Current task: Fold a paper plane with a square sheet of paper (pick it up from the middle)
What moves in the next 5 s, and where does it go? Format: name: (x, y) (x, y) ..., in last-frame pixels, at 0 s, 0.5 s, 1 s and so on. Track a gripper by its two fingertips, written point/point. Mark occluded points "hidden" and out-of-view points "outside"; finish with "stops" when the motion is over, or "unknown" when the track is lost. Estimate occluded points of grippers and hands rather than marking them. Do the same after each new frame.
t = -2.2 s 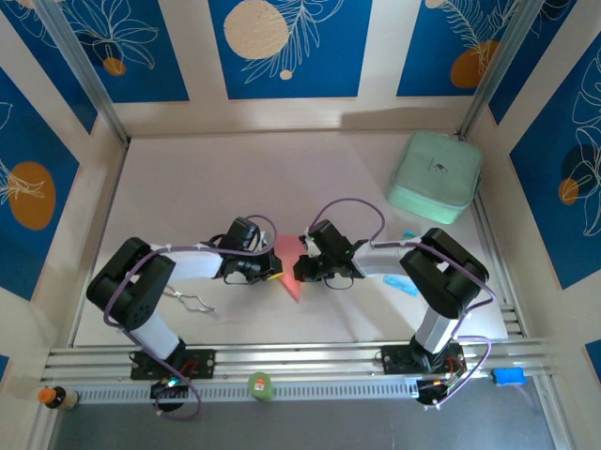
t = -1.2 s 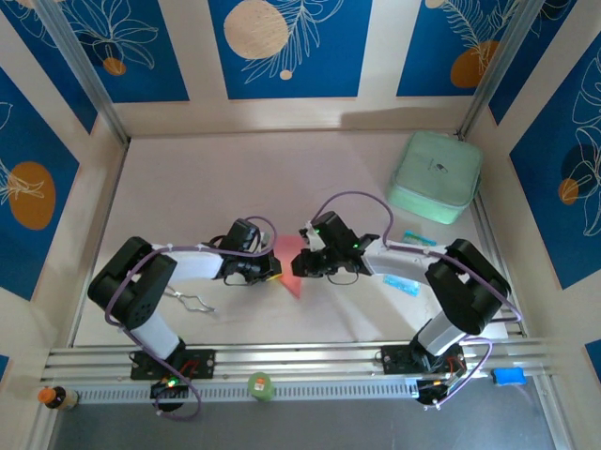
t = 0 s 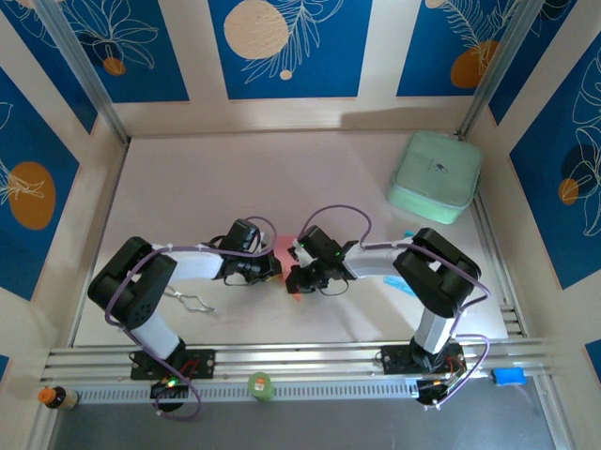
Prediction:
robot's left gripper: (281, 273)/(281, 273) (281, 273)/(281, 273) (281, 273)/(281, 273) (281, 273)/(281, 273) (281, 273)/(282, 273) (286, 272)/(286, 272) (285, 275)/(286, 274) (274, 265)/(274, 265) (265, 259)/(266, 259) (280, 262)/(280, 262) (282, 270)/(282, 270)
robot's right gripper: (289, 290)/(289, 290) (296, 298)/(296, 298) (303, 302)/(303, 302) (285, 277)/(285, 277) (291, 286)/(292, 286) stops

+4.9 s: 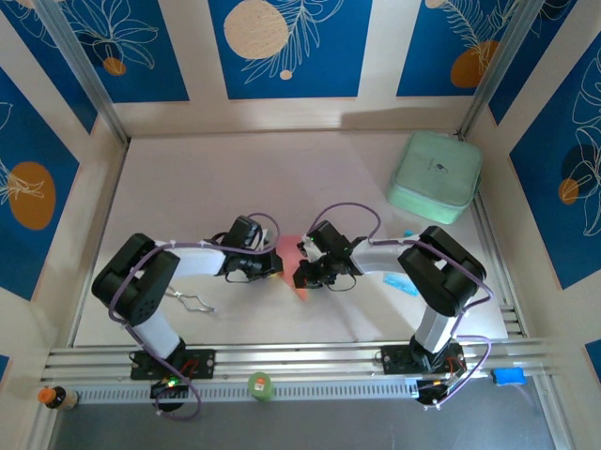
robot's left gripper: (282, 270)/(282, 270) (282, 270)/(282, 270) (282, 270)/(282, 270) (282, 270)/(282, 270) (282, 270)/(282, 270) (271, 271)/(275, 269) (258, 265)/(266, 260) (259, 267)/(267, 262) (258, 267)/(266, 262) (258, 264)/(269, 256) (263, 264)/(274, 255)
robot's right gripper: (296, 285)/(296, 285) (287, 281)/(288, 281) (294, 287)/(294, 287) (287, 280)/(287, 280) (308, 301)/(308, 301) (308, 278)/(312, 279) (294, 270)/(300, 270) (296, 267)/(303, 268) (298, 267)/(299, 267) (300, 268)/(301, 268) (302, 264)/(302, 264)

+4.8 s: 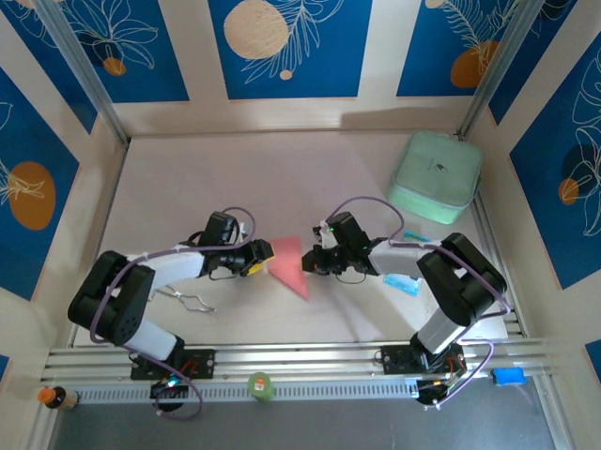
pink folded paper: (288, 263) (290, 263) (290, 261) (291, 260) (287, 260) (281, 257) (275, 255) (270, 253) (270, 252) (269, 255) (269, 257)
robot's left gripper: (262, 264)/(273, 256) (265, 263)/(276, 255) (269, 261)/(278, 254) (275, 256)/(277, 254) (274, 252)/(274, 252) (264, 249)/(265, 249) (263, 250)/(263, 249) (262, 252)/(263, 251) (264, 248)/(265, 248) (263, 251)/(266, 248) (261, 255)/(268, 248)
robot's right gripper: (302, 267)/(302, 267) (304, 266)/(304, 266) (303, 263)/(303, 263) (303, 264)/(303, 264) (307, 269)/(312, 270) (283, 274)/(294, 266) (279, 278)/(287, 267) (282, 274)/(290, 263) (284, 274)/(290, 264) (287, 271)/(289, 268) (288, 273)/(290, 271)

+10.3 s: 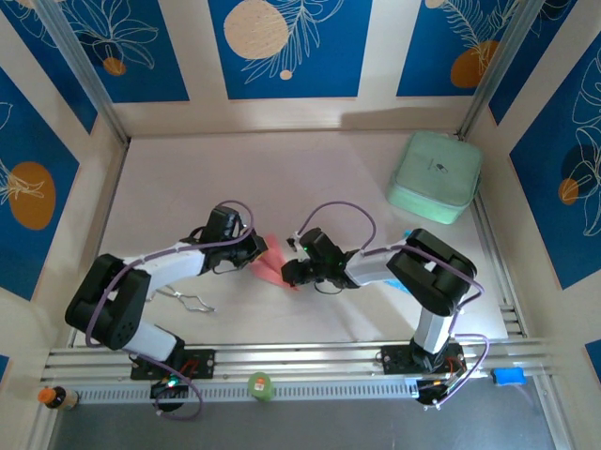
robot's left gripper: (266, 249)/(266, 248) (268, 251)/(269, 251) (270, 253)/(270, 252) (271, 253)/(271, 253) (272, 253)/(272, 253) (274, 253)/(274, 252) (274, 254)/(276, 253) (277, 255)/(278, 254) stops

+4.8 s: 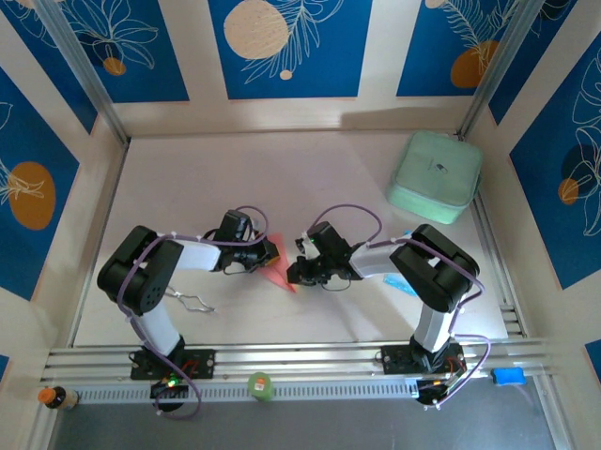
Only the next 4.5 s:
robot's right gripper: (288, 280)/(289, 280) (289, 283)/(291, 283) (290, 286)/(291, 286) (293, 289)/(293, 289) (294, 292)/(294, 292) (295, 294)/(295, 294) (296, 295)/(296, 295) (297, 297)/(298, 297) (301, 293)/(301, 293) (280, 275)/(280, 275)

